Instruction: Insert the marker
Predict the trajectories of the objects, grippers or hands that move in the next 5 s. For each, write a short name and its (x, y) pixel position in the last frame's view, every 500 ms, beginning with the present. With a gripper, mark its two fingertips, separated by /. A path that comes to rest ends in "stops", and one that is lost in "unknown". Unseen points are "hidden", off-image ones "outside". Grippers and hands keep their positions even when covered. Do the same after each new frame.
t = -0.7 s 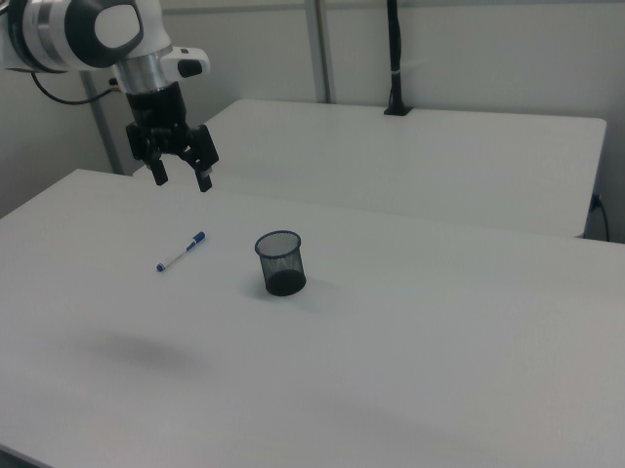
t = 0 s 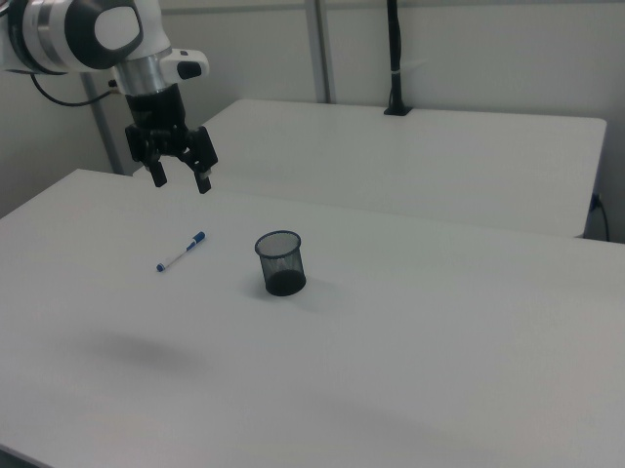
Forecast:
blue and white marker: (182, 252) (182, 252) (182, 252) (182, 252) (182, 252) (183, 252) (185, 253) (186, 253) (188, 254) (194, 236) (200, 217)
gripper: (206, 190)/(166, 185) (211, 187)/(171, 182) (229, 178)/(189, 173) (210, 195)/(175, 188) (202, 223)/(169, 217) (205, 236)/(179, 232) (204, 241)/(187, 238) (203, 243)/(196, 241) (206, 244)/(199, 243) (207, 243)/(201, 243) (217, 230)/(212, 229)

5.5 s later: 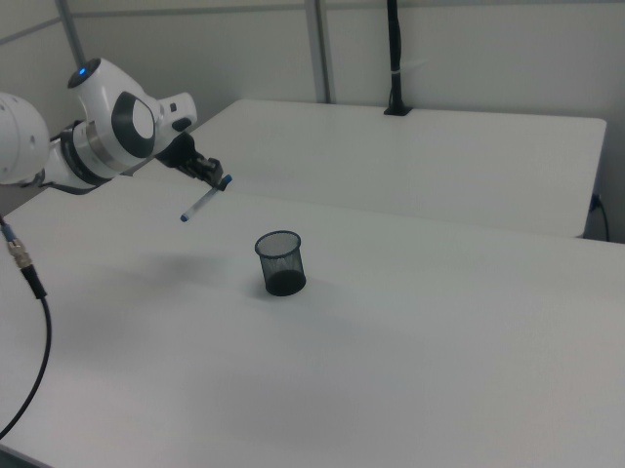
blue and white marker: (206, 198) (244, 201) (260, 206) (271, 211) (280, 215) (284, 218) (289, 220) (289, 229) (285, 243) (281, 255) (281, 255)
gripper: (224, 187)/(219, 186) (264, 189)/(260, 187) (289, 183)/(284, 181) (287, 191)/(281, 189) (297, 201)/(291, 199) (302, 202)/(296, 200) (302, 203)/(294, 200) (307, 200)/(274, 191) (291, 196)/(258, 189) (247, 195)/(220, 189) (201, 180)/(163, 179)

